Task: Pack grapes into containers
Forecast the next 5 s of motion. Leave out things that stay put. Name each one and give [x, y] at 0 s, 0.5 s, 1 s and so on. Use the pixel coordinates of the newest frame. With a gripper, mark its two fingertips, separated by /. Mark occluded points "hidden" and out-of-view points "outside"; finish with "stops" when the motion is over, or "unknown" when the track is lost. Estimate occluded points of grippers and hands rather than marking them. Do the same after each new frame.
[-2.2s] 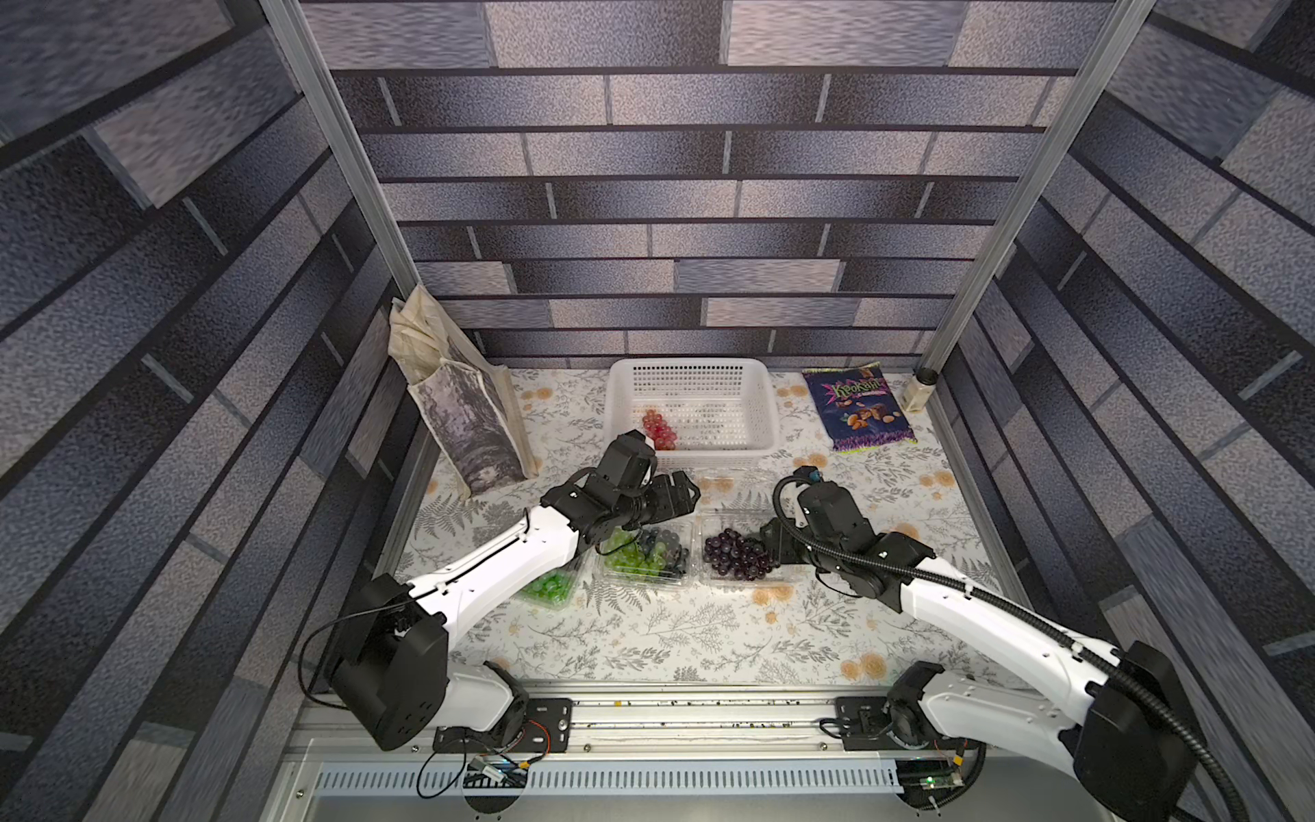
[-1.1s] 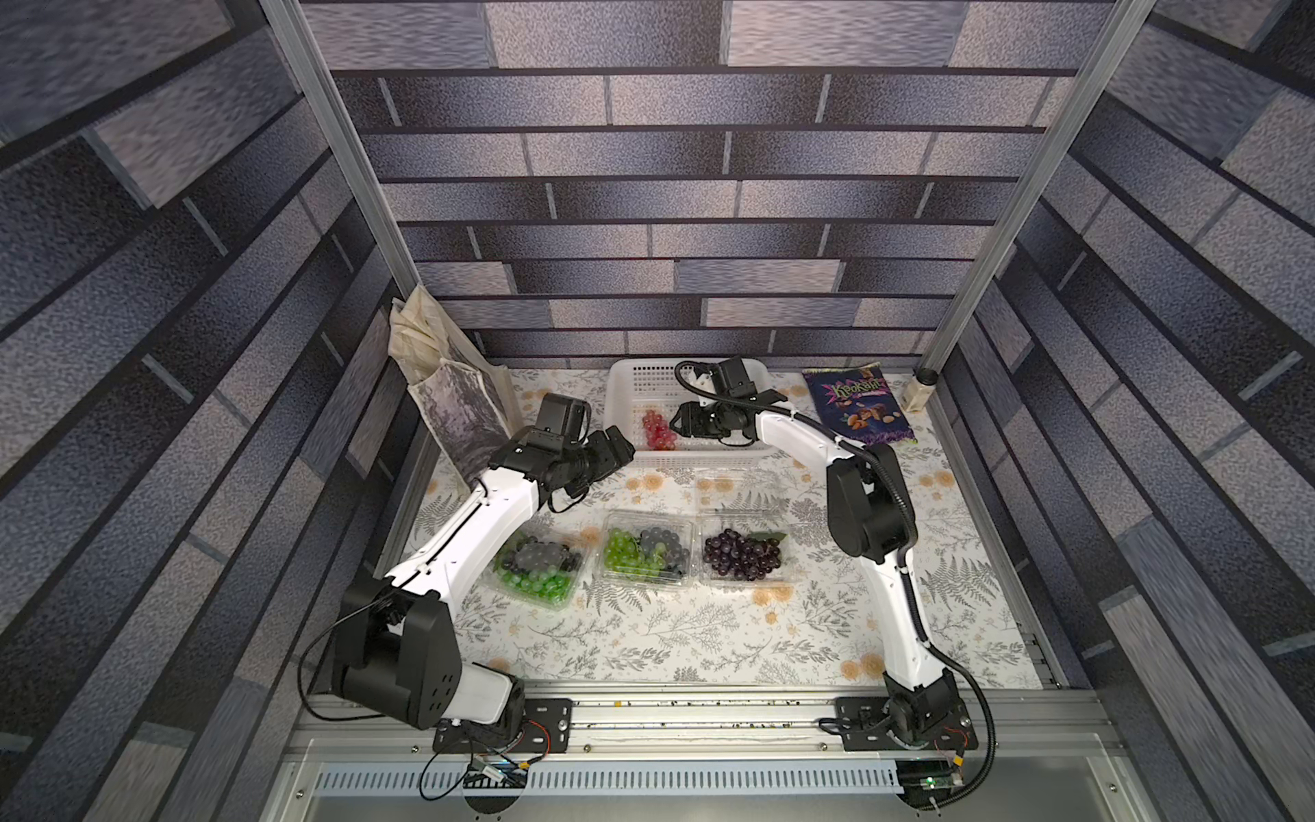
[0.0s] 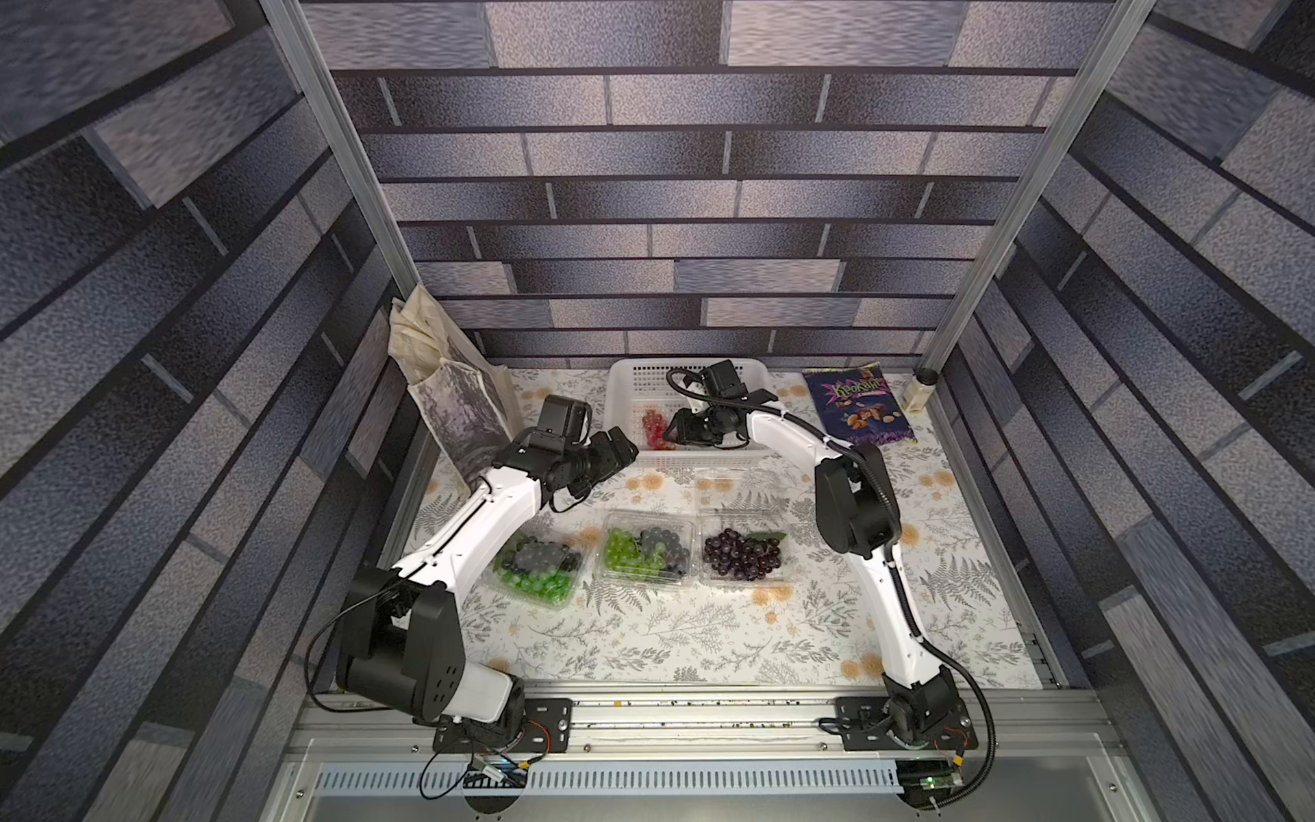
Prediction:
red grape bunch: [657, 429] [663, 428] [674, 422] [694, 407] [711, 443] [724, 513] [730, 543] stops
robot's left gripper: [601, 475]/[635, 451] [600, 476]/[634, 451] [601, 477]/[634, 452] [609, 475]/[643, 452] [631, 481]/[669, 463] [644, 505]/[685, 489] [648, 507]/[689, 491] stops
robot's right gripper: [667, 435]/[679, 437] [673, 434]/[674, 435] [680, 393]/[681, 393] [697, 376]/[698, 376] [737, 428]/[737, 428] [739, 512]/[739, 512] [736, 533]/[736, 533] [743, 537]/[744, 536] [755, 542]/[756, 542] [759, 553]/[760, 553] [751, 547]/[768, 542]

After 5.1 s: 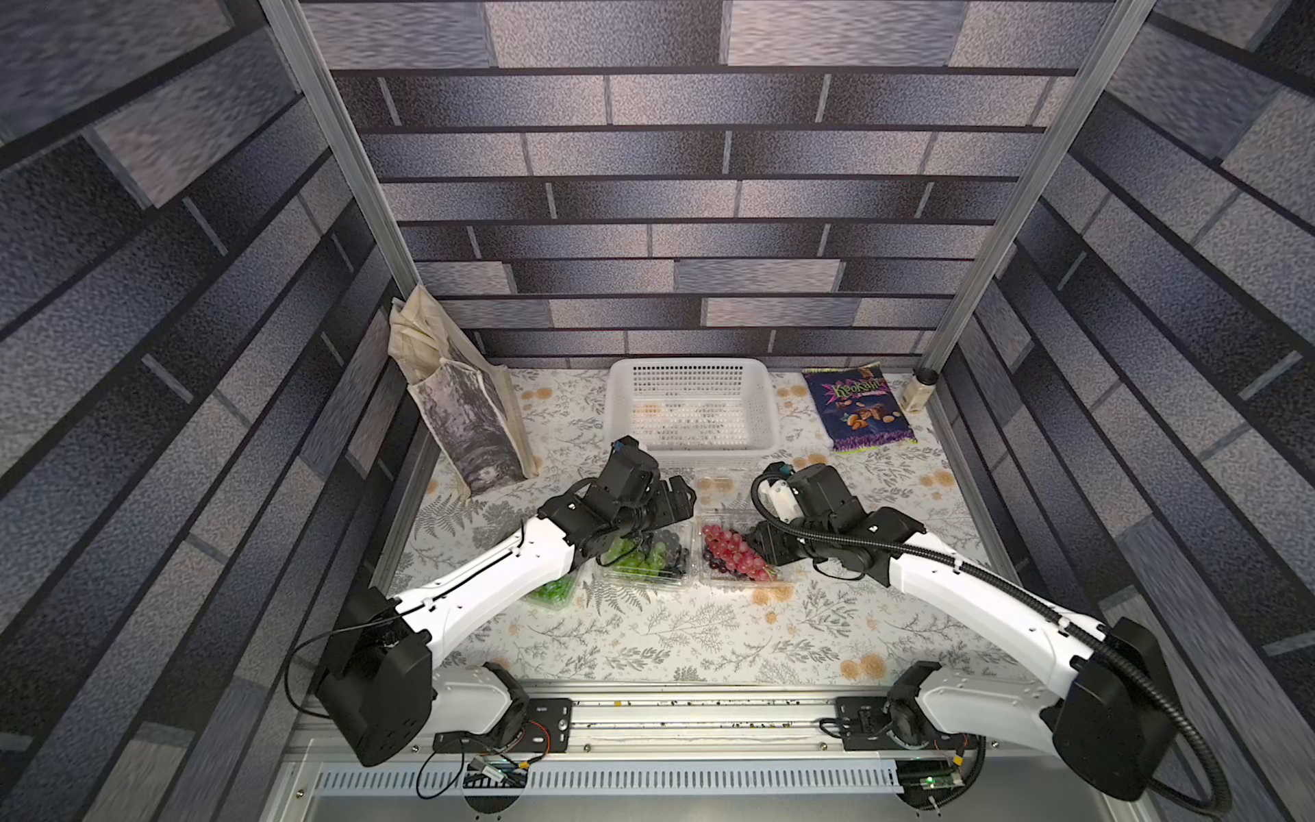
robot's left gripper: [653, 512]/[695, 497] [653, 517]/[695, 502] [657, 522]/[698, 508] [682, 540]/[720, 533] [701, 549]/[736, 542] [691, 541]/[725, 532] [676, 544]/[710, 534] [690, 507]/[731, 494] [687, 506]/[724, 493] [690, 505]/[726, 491] [700, 503]/[736, 491]
robot's right gripper: [748, 542]/[765, 537] [728, 545]/[736, 543] [724, 547]/[732, 546] [753, 516]/[766, 514] [771, 524]/[783, 523] [776, 522]/[788, 521] [779, 519]/[792, 519] [783, 506]/[811, 512] [776, 501]/[802, 509] [773, 501]/[795, 509] [764, 495]/[780, 502]

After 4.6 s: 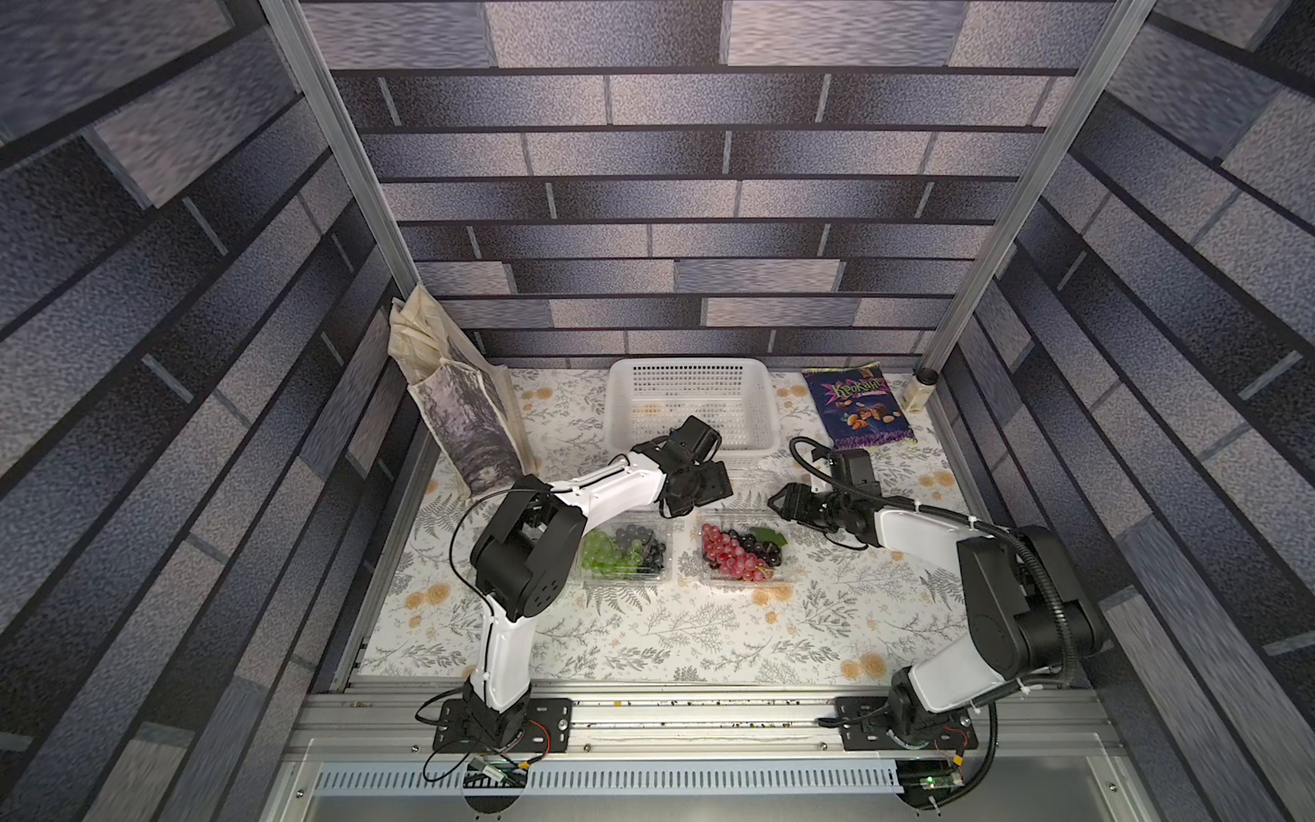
robot's left gripper: [692, 503]/[728, 489] [701, 504]/[737, 491] [712, 511]/[749, 500] [713, 512]/[750, 501] [716, 521]/[754, 511] [710, 502]/[747, 491] [704, 483]/[744, 470] [700, 467]/[740, 452] [692, 455]/[733, 440] [695, 463]/[733, 454] [704, 518]/[741, 516]
robot's right gripper: [771, 502]/[792, 510] [765, 496]/[780, 503] [770, 505]/[784, 512] [773, 503]/[789, 510] [777, 513]/[794, 521] [776, 497]/[796, 505] [769, 482]/[791, 489] [761, 484]/[780, 491] [758, 482]/[775, 488] [764, 482]/[779, 486] [774, 519]/[792, 519]

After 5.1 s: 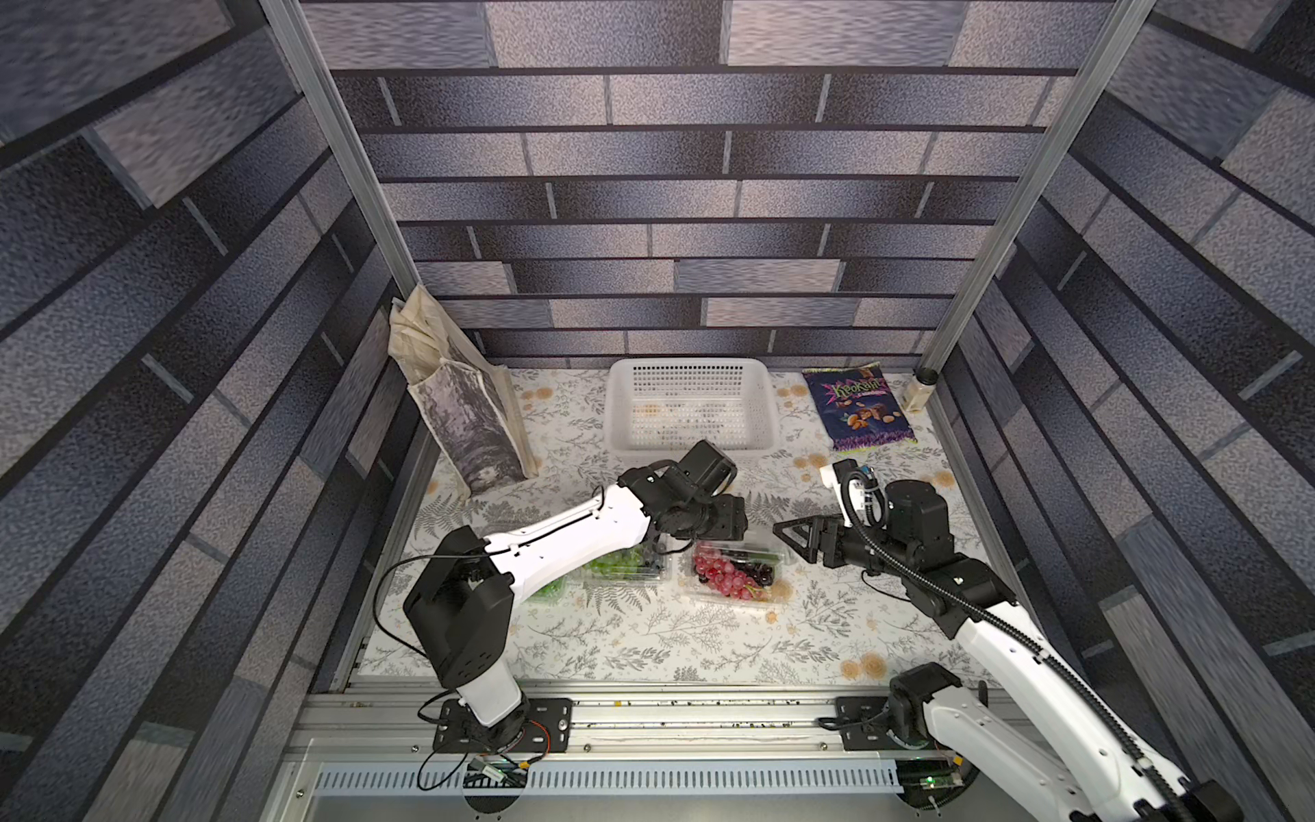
robot's left gripper: [708, 527]/[746, 527] [716, 559]/[755, 563] [716, 564]/[755, 565] [711, 558]/[751, 556] [701, 547]/[741, 543] [690, 535]/[730, 529] [690, 532]/[730, 527] [710, 533]/[751, 532] [724, 540]/[765, 546] stops
robot's right gripper: [774, 530]/[792, 528] [787, 564]/[799, 562] [773, 611]/[782, 609] [760, 617]/[770, 616] [752, 610]/[762, 609] [736, 592]/[746, 591] [733, 581]/[744, 580] [773, 602]/[785, 603] [789, 583]/[802, 590] [787, 558]/[797, 567] [784, 551]/[790, 559]

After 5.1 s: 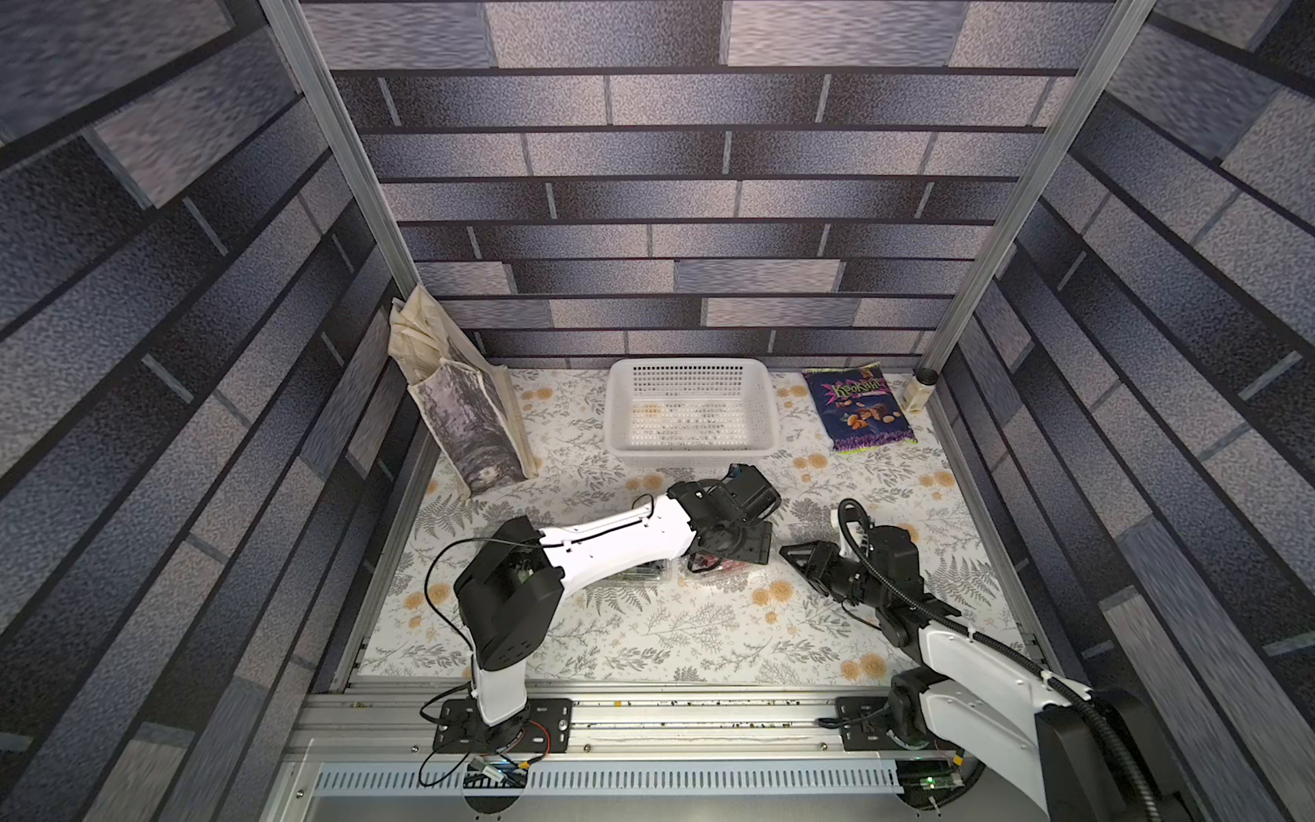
red grape bunch: [717, 553] [717, 553] [717, 553] [718, 552] [725, 551] [727, 551] [741, 555] [751, 556] stops
clear clamshell container with dark grapes: [721, 545] [721, 545] [721, 545] [722, 543] [727, 541] [733, 542] [751, 550] [763, 555] stops
robot's left gripper: [724, 543]/[765, 549] [724, 543]/[765, 550] [724, 545]/[765, 551] [719, 540]/[761, 545] [674, 545]/[719, 541] [679, 539]/[723, 532] [716, 518]/[758, 514] [698, 523]/[738, 519] [691, 559]/[720, 556] [700, 560]/[719, 551] [700, 556]/[713, 546]
robot's right gripper: [782, 549]/[789, 557] [776, 546]/[780, 551] [775, 546]/[776, 548] [776, 538]/[785, 549] [779, 522]/[798, 533] [780, 520]/[802, 531] [789, 528]/[815, 537] [795, 526]/[821, 534] [774, 533]/[783, 533] [758, 529]/[765, 530] [750, 530]/[756, 531]

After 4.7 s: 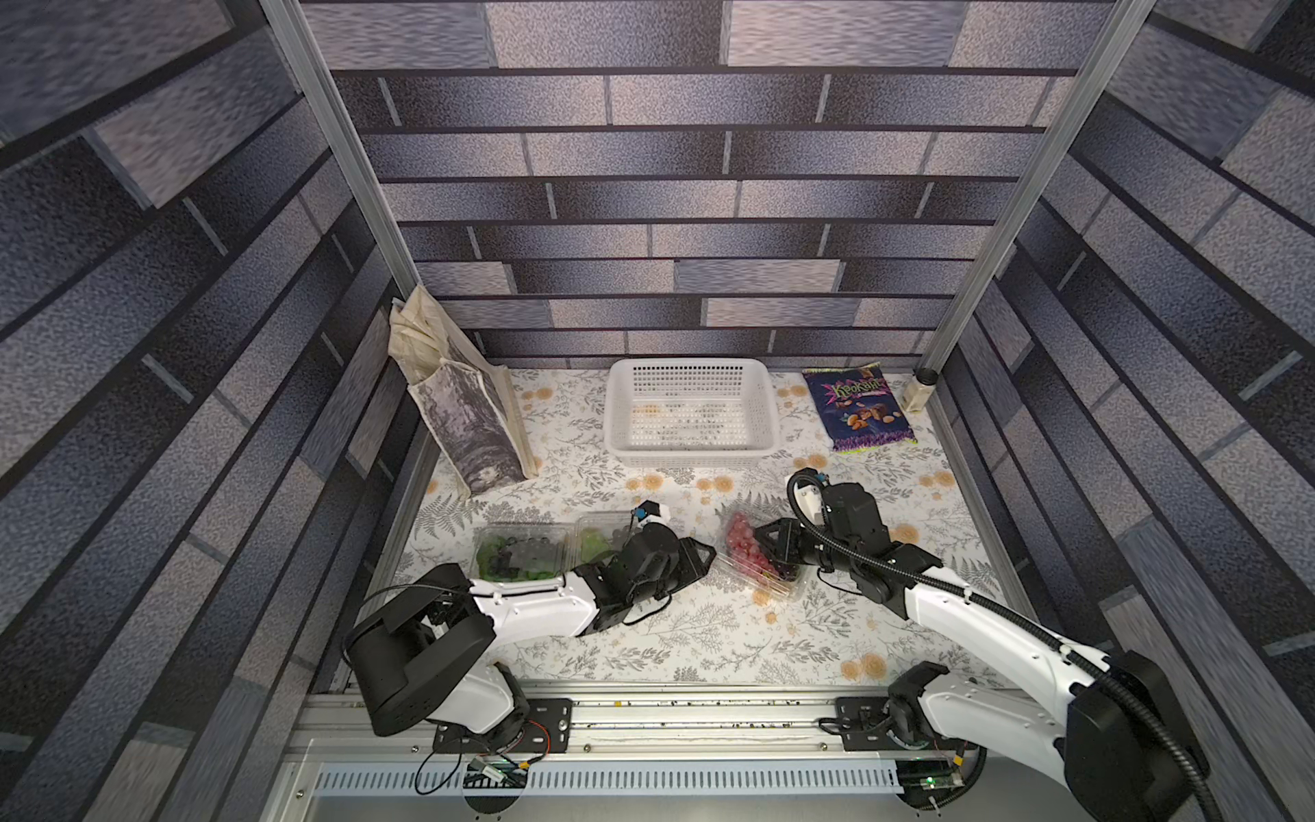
robot's left gripper: [699, 560]/[713, 551] [706, 553]/[716, 544] [712, 551]/[722, 542] [723, 549]/[733, 540] [706, 552]/[717, 543] [713, 543]/[725, 533] [714, 547]/[726, 537] [716, 548]/[726, 539] [721, 542]/[727, 537] stops

